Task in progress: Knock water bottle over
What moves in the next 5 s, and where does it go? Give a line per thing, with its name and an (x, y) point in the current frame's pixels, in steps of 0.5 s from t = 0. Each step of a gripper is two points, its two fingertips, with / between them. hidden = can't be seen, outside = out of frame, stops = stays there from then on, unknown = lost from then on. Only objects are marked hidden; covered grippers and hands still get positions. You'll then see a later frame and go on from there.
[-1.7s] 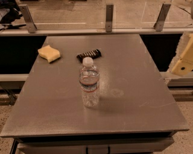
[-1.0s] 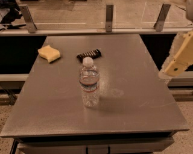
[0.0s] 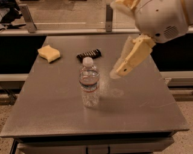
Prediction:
clear plastic water bottle: (90, 83) (90, 83) (90, 83) (90, 83) (90, 83) (90, 83) (90, 83) (90, 83) (89, 82) (88, 80) (91, 78)
robot gripper with yellow fingers: (113, 75)/(112, 5) (108, 82)/(107, 25) (108, 85)/(108, 30) (107, 88)/(109, 32) (103, 95)/(106, 42) (99, 103)/(104, 52) (92, 105)/(96, 56) (86, 105)/(90, 56) (81, 97)/(86, 61) (77, 88)/(81, 68) (80, 83)/(83, 68)

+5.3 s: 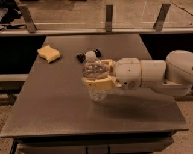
clear plastic water bottle: (94, 77) (106, 65) (117, 52) (117, 56) (111, 67) (108, 78) (106, 85) (103, 89) (101, 94) (100, 99) (99, 105)
robot gripper with yellow fingers: (83, 80)/(87, 67) (93, 70)/(95, 56) (104, 60)/(103, 47) (104, 63)/(102, 50) (100, 75)/(96, 63) (98, 87)/(95, 75) (97, 95)/(94, 82) (96, 100)/(94, 87) (94, 106)/(94, 91) (94, 114)/(93, 89) (93, 122)/(93, 87)

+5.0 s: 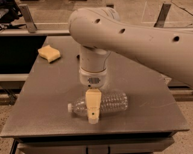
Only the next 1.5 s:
robot gripper with yellow fingers: (93, 122)/(93, 87) (97, 121)/(95, 87) (100, 121)/(98, 87) (102, 120)/(100, 87)

